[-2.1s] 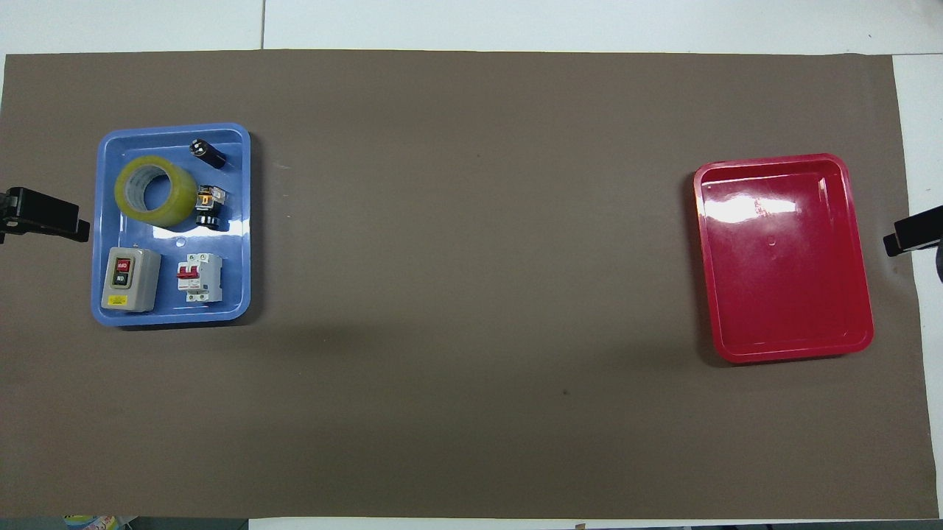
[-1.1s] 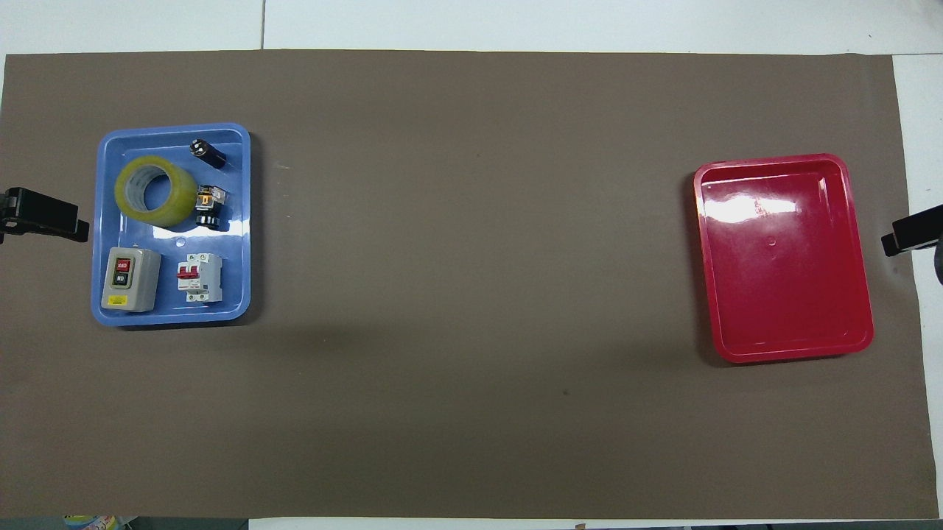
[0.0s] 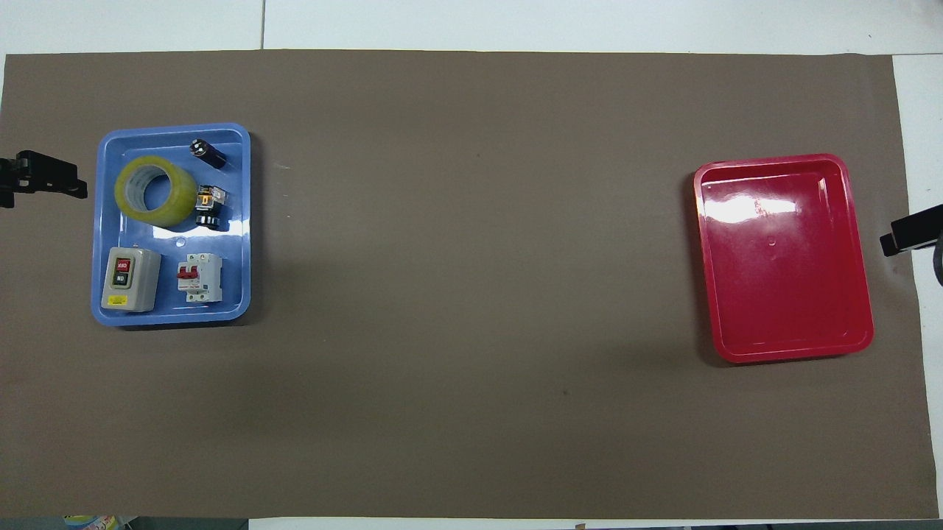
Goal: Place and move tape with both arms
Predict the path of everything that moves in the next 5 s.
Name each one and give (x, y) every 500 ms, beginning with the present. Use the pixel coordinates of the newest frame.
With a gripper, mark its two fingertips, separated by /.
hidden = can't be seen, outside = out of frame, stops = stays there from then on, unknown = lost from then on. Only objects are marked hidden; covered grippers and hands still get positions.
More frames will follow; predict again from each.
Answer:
yellow tape roll: (155, 191) (155, 191) (155, 191) (155, 191) (155, 191) (153, 194) (159, 193) (281, 208) (416, 232) (476, 244) (476, 247)
robot's left gripper: (72, 187)/(3, 197) (112, 185)/(54, 196) (124, 192)/(69, 203) (143, 192)/(92, 205) (149, 194)/(106, 206) (135, 199)/(124, 203) (106, 198)/(93, 202) (266, 211)/(253, 214) (397, 232)/(385, 236) (453, 247)/(441, 250) (463, 241)/(430, 251)
robot's right gripper: outside/(891, 244) outside/(883, 244) outside/(883, 244) outside/(881, 244) outside/(881, 244) outside/(881, 244) outside/(881, 244) outside/(881, 244) outside/(880, 244) outside/(874, 244) outside/(863, 244)

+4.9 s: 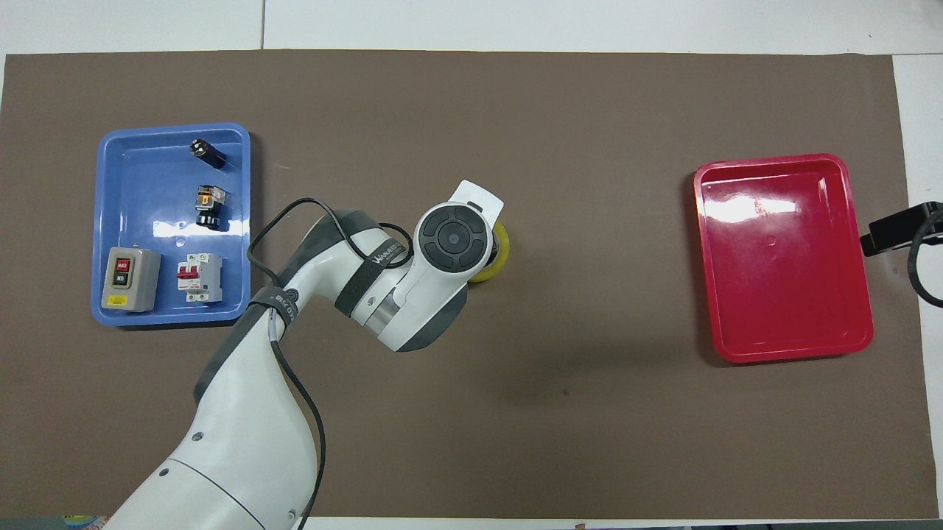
yellow tape roll: (476, 247) (476, 247) (476, 247) (476, 247) (476, 247) (485, 256) (645, 242) (764, 253) (797, 266) (793, 264) (787, 268)
robot's left gripper: (460, 246)/(437, 252) (398, 223)/(341, 236) (268, 221)/(203, 230) (132, 213)/(57, 219) (72, 228)/outside (74, 232)/outside stops
robot's right gripper: outside/(870, 244) (847, 205)/(772, 222) (552, 224)/(492, 230) (519, 235)/(467, 241) (519, 250)/(482, 254) (515, 254)/(503, 255) (644, 221)/(632, 224) (817, 237)/(806, 242) (827, 252)/(816, 257) (823, 246)/(812, 251) (830, 246)/(799, 261)

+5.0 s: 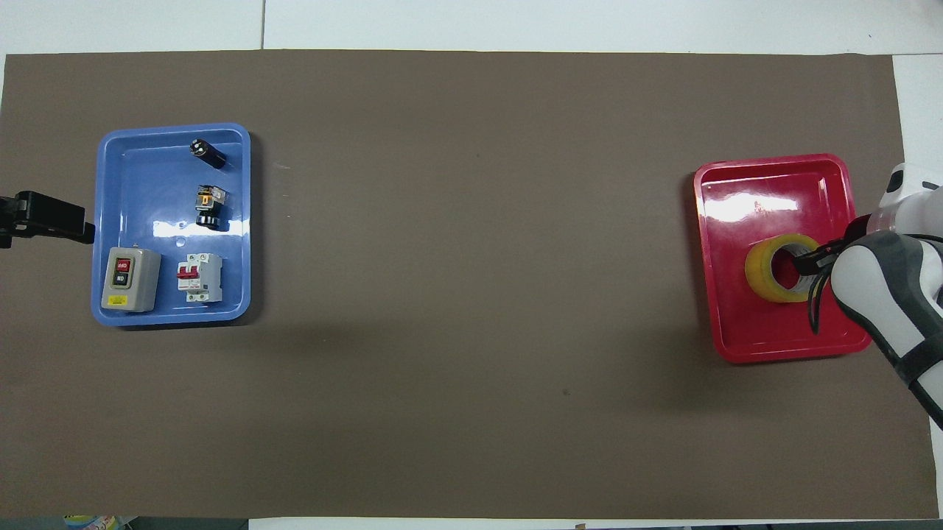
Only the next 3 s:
robot's right gripper: (832, 245)/(799, 261) (912, 212)/(854, 234) outside/(909, 244) outside/(893, 255) outside/(896, 255) outside/(903, 245) outside/(862, 244)

